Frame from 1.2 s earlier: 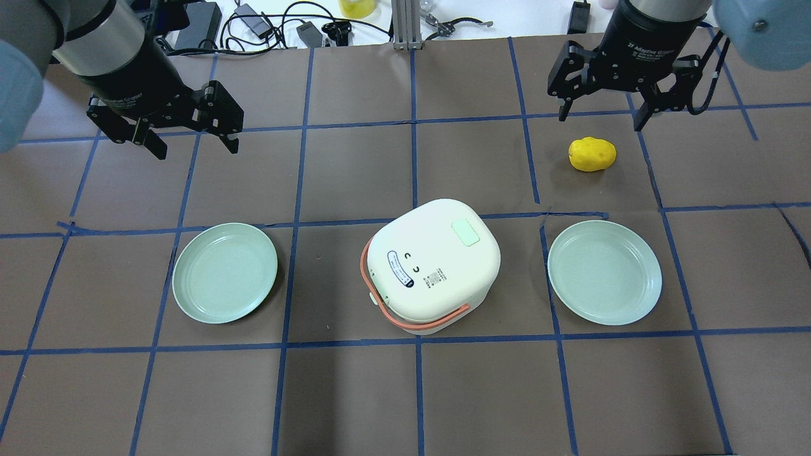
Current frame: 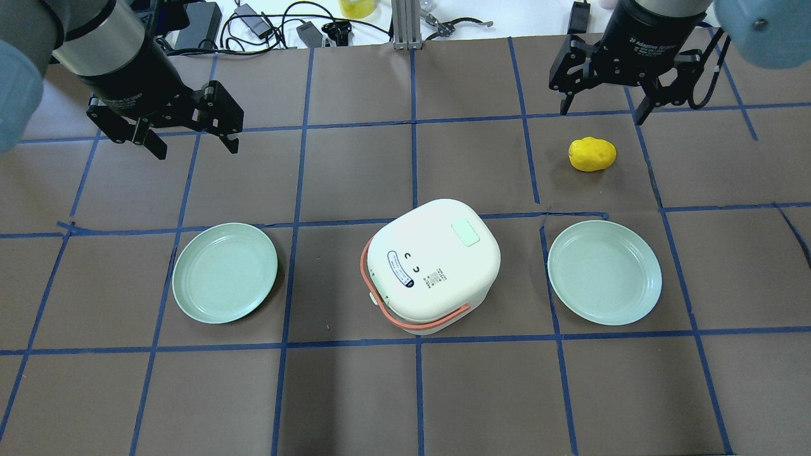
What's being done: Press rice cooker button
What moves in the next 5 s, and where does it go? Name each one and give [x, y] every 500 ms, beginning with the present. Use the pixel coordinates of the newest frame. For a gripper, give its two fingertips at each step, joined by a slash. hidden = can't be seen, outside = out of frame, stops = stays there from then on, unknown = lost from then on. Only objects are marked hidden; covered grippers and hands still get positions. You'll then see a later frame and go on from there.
robot's right gripper: [568, 109]/[637, 118] [570, 109]/[639, 118] [570, 117]/[639, 126] [570, 117]/[638, 125] [570, 117]/[639, 125] [570, 117]/[639, 125] [569, 120]/[617, 127] [556, 141]/[556, 141] [500, 165]/[500, 165] [478, 193]/[478, 194] [471, 210]/[471, 210]

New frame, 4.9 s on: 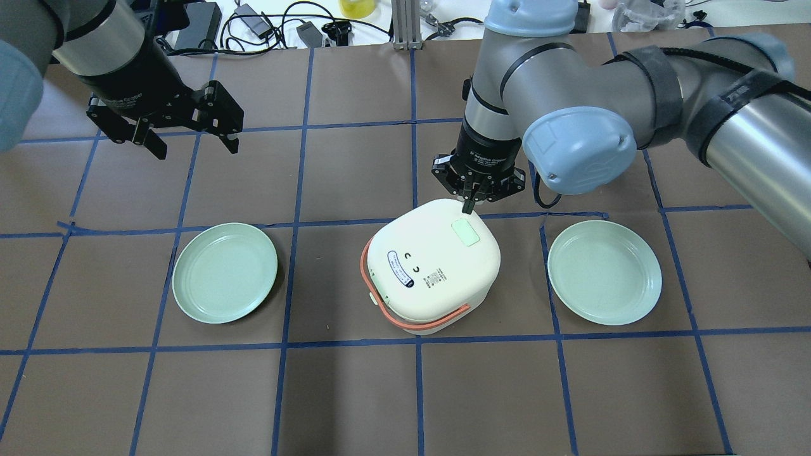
robot's right gripper: [470, 207]/[470, 207] [472, 216]/[472, 216] [471, 218]/[472, 218] [469, 222]/[469, 222] [470, 227]/[470, 227] [470, 228]/[470, 228] [470, 226]/[471, 226] [473, 209]/[473, 209] [500, 154]/[507, 155] [553, 112]/[605, 120] [577, 98]/[646, 109]

